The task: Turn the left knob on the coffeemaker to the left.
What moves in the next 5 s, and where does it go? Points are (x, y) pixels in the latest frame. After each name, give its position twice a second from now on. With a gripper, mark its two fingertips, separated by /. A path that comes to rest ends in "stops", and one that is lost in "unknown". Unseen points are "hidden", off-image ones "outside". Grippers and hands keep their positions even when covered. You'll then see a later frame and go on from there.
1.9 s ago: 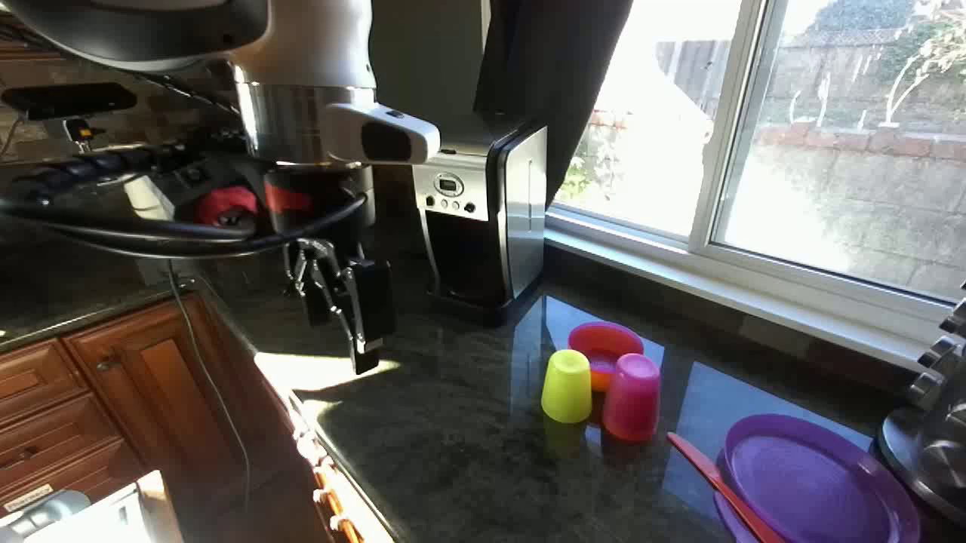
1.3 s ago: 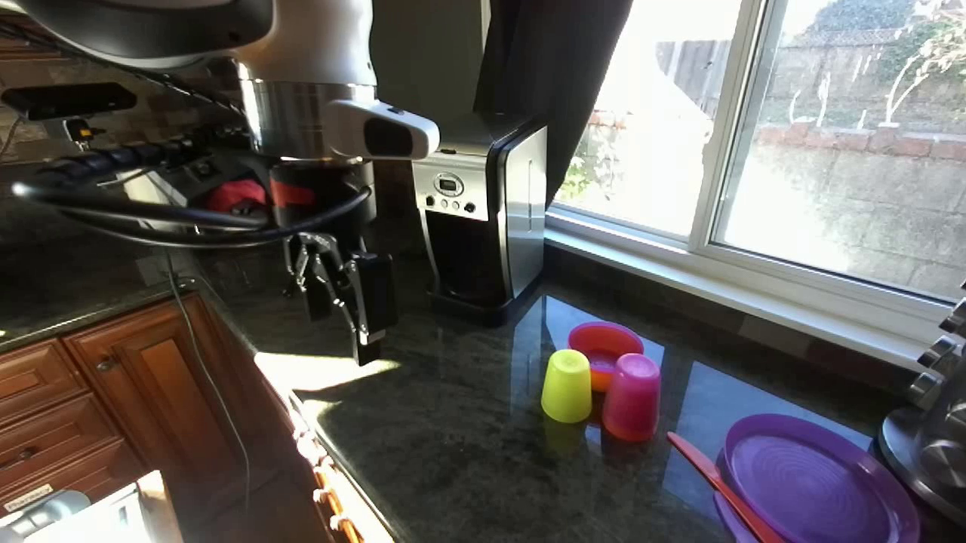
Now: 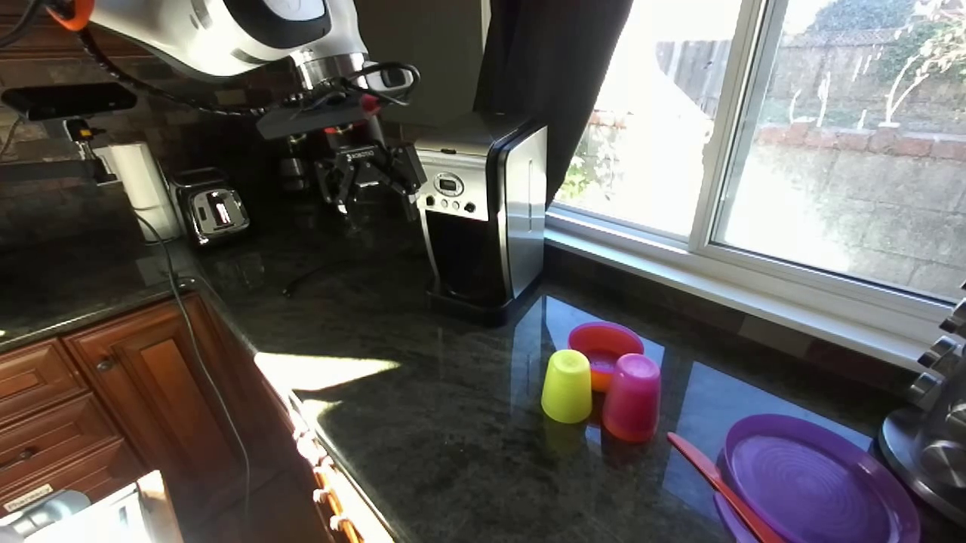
gripper: (415, 219)/(363, 227) (421, 213)/(372, 220) (425, 211)/(379, 216) (433, 206)/(391, 213) (436, 205)/(408, 210) (444, 202)/(408, 207) (445, 207)/(410, 212) (440, 206)/(420, 209) (437, 205)/(426, 207) stops

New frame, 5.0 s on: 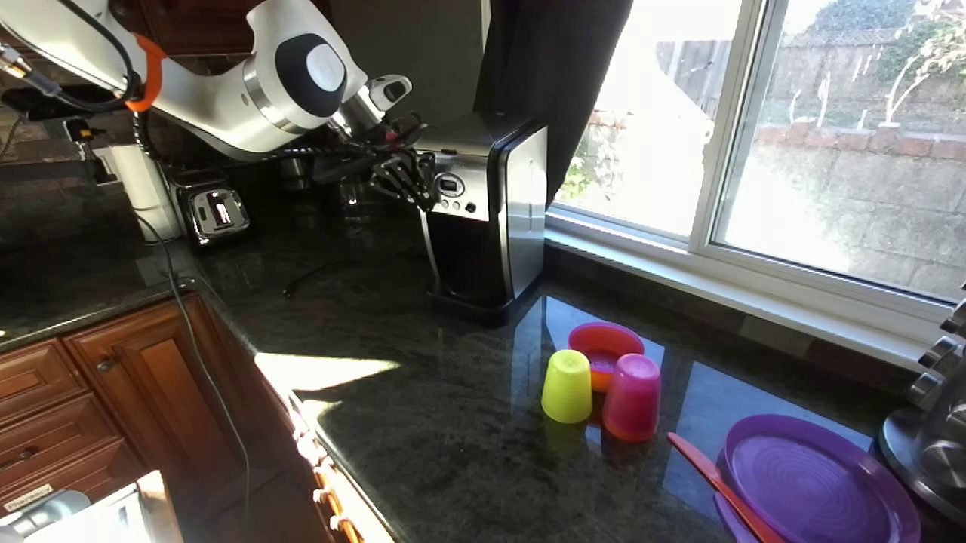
gripper: (434, 206)/(430, 207) (435, 205)/(432, 207) (436, 203)/(433, 206) (436, 202)/(433, 206) (436, 201)/(434, 205) (436, 200)/(435, 204) (438, 200)/(437, 204) (442, 197)/(439, 209) (443, 188)/(431, 224) (437, 178)/(418, 219) (429, 181)/(397, 212)

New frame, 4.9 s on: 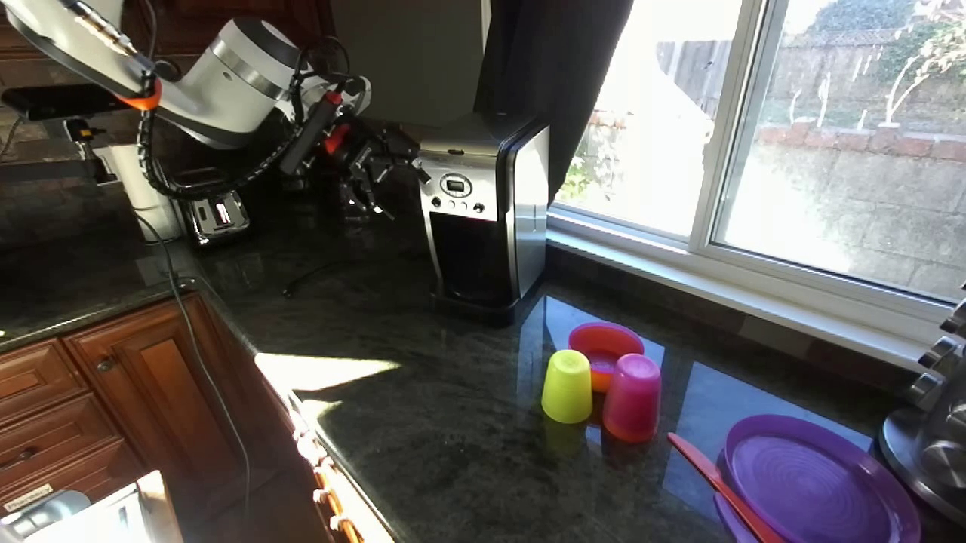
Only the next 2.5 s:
gripper: (430, 180)/(401, 214) (426, 187)/(388, 209) (427, 185)/(387, 198) (429, 175)/(389, 185) (437, 165)/(398, 172) (433, 173)/(394, 174)

